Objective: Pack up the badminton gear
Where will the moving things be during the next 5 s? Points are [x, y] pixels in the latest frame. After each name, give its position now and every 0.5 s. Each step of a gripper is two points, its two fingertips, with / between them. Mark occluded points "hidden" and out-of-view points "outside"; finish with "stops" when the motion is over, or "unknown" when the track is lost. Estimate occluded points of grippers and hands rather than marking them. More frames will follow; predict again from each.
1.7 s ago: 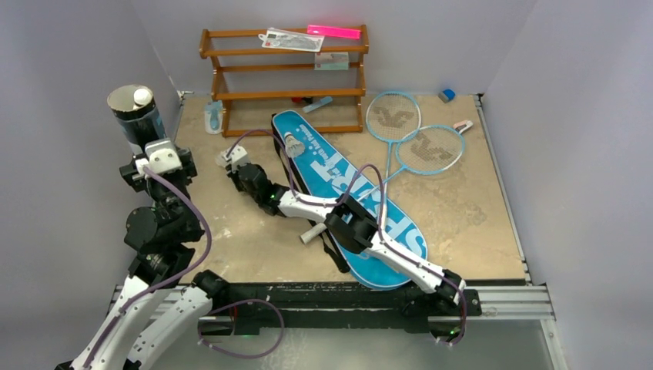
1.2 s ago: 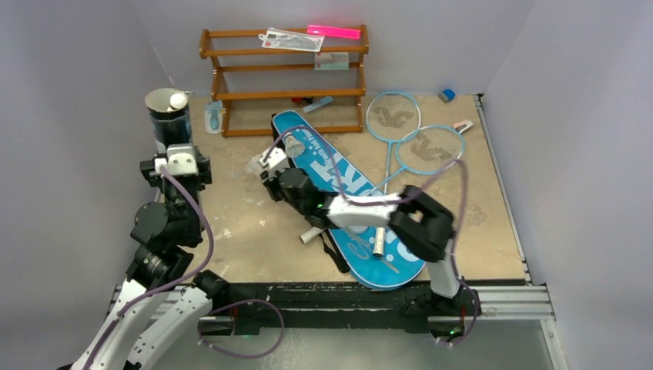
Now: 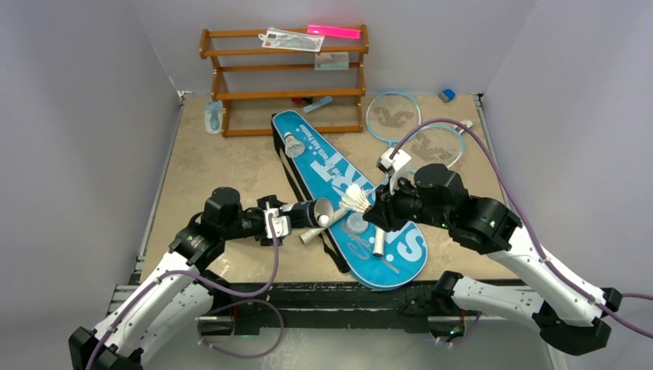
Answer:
white shuttlecock: [356, 200] [349, 207] [343, 214] [336, 221] [335, 222] [333, 223] [333, 225] stops
robot's right gripper: [365, 214]/[370, 209] [359, 229]/[362, 224] [354, 231]/[357, 226] [350, 230]/[353, 225] [350, 231]/[353, 226] [347, 235]/[350, 230] [346, 236]/[349, 232] [346, 238]/[350, 234] stops

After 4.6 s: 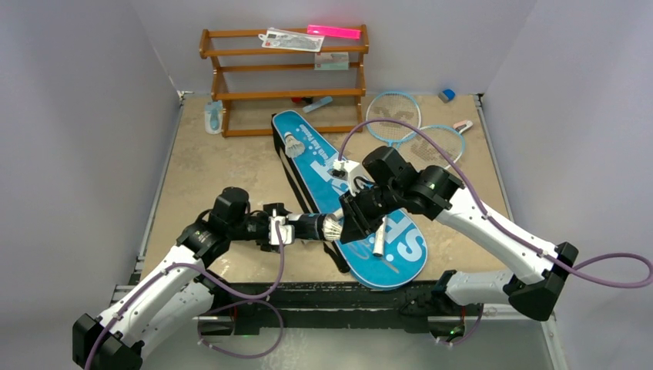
black shuttlecock tube: [276, 226] [276, 227] [276, 228] [274, 228] [271, 225] [268, 220] [268, 221] [268, 221] [270, 222] [265, 218] [249, 204]
white shuttlecock: [332, 228] [330, 229] [327, 230] [325, 229] [323, 222] [321, 213] [320, 214] [318, 214] hidden [311, 195] [288, 170]
robot's left gripper: [292, 215]/[292, 239] [293, 216]/[293, 240] [295, 219]/[294, 243] [294, 219]/[294, 243] [288, 211]/[290, 235] [285, 208]/[289, 231] [286, 209]/[289, 232] [286, 209]/[289, 232] [287, 211]/[289, 234] [283, 207]/[287, 230] [256, 185]/[270, 205]
robot's right gripper: [342, 239]/[345, 236] [340, 239]/[343, 236] [334, 238]/[338, 235] [329, 237]/[333, 231] [337, 224]/[348, 210] [335, 216]/[343, 206] [327, 216]/[334, 208] [325, 217]/[329, 213] [322, 218]/[326, 213] [317, 217]/[327, 206] [329, 186]/[348, 173]

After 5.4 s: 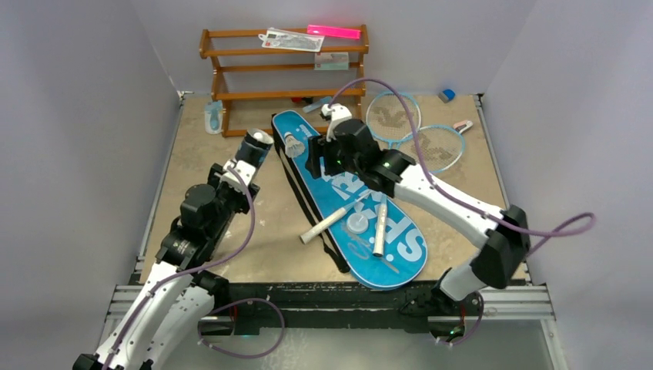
white shuttlecock: [293, 146] [293, 146] [293, 147] [294, 147] [320, 170] [348, 196] [357, 214] [365, 230] [364, 231] [354, 227] [347, 222]
robot's right gripper: [307, 164]/[328, 157] [289, 151]/[309, 144] [283, 140]/[302, 130] [286, 141]/[301, 134] [297, 145]/[306, 141] [334, 183]/[345, 179] [351, 201]/[367, 199] [356, 213]/[373, 209] [364, 228]/[386, 222] [359, 224]/[380, 219] [334, 187]/[355, 182]

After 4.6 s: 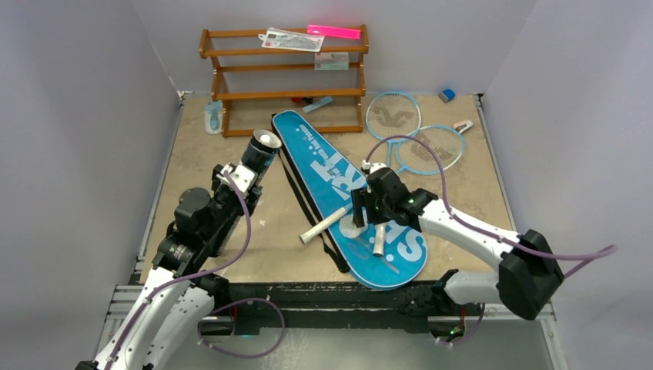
white shuttlecock: [351, 226] [345, 221] [345, 220] [344, 219] hidden hidden [342, 221] [342, 220] [342, 219] [340, 214] [330, 202]
robot's right gripper: [355, 219]/[376, 213] [336, 187]/[357, 182] [358, 200]/[378, 195] [364, 229]/[383, 223] [344, 233]/[361, 219] [340, 229]/[351, 214] [334, 216]/[345, 203] [335, 203]/[348, 193] [337, 211]/[347, 202] [344, 210]/[346, 209] [334, 183]/[334, 183]

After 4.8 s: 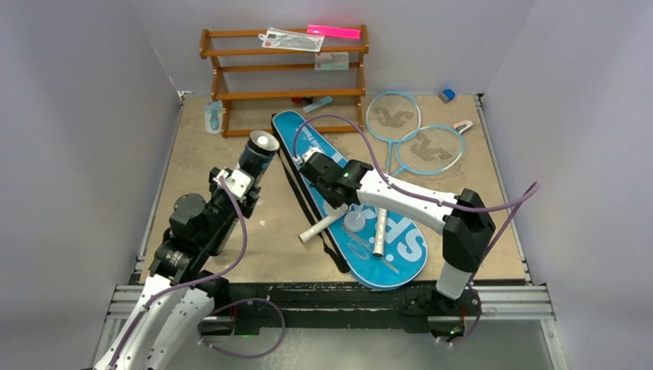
black shuttlecock tube: [236, 195] [236, 195] [236, 195] [238, 195] [240, 195] [240, 195] [246, 200] [260, 210] [268, 217] [272, 221] [274, 224]
white shuttlecock: [262, 141] [262, 141] [262, 141] [266, 142] [269, 144] [270, 144] [283, 157] [309, 186] [320, 203] [325, 213] [328, 220]
white shuttlecock: [335, 207] [321, 192] [323, 185] [321, 182] [321, 180] [322, 179] [328, 178] [340, 186] [349, 205] [350, 217] [350, 224]
robot's left gripper: [238, 172]/[259, 186] [238, 172]/[259, 186] [238, 172]/[259, 186] [241, 173]/[262, 187] [244, 174]/[264, 189] [245, 174]/[264, 189] [247, 174]/[266, 191] [276, 196]/[285, 218] [292, 210]/[293, 234] [293, 213]/[294, 237] [295, 216]/[295, 240]
robot's right gripper: [339, 195]/[339, 195] [327, 182]/[330, 179] [328, 171]/[346, 159] [329, 190]/[347, 178] [325, 187]/[340, 177] [324, 190]/[336, 182] [329, 192]/[334, 189] [346, 201]/[352, 197] [368, 218]/[373, 213] [367, 234]/[371, 229] [362, 238]/[365, 233]

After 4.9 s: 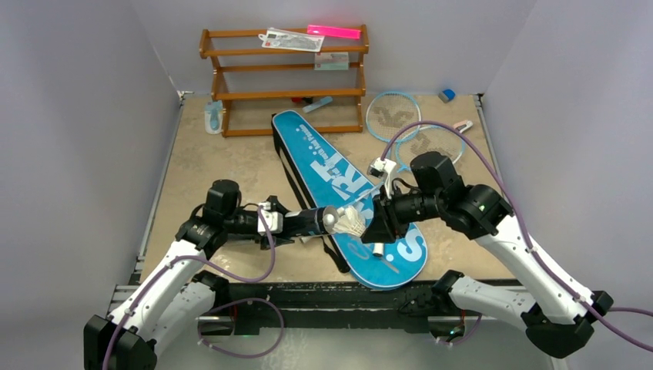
white shuttlecock: [351, 223] [346, 226] [343, 230] [342, 233] [341, 234] [341, 234] [340, 233] stops
robot's right gripper: [363, 237]/[366, 232] [358, 242]/[361, 237] [356, 245]/[358, 241] [356, 248]/[358, 244] [355, 248]/[358, 245] [355, 248]/[358, 245] [355, 248]/[358, 244] [353, 245]/[356, 242] [351, 245]/[355, 242] [349, 246]/[353, 243] [346, 244]/[349, 242]

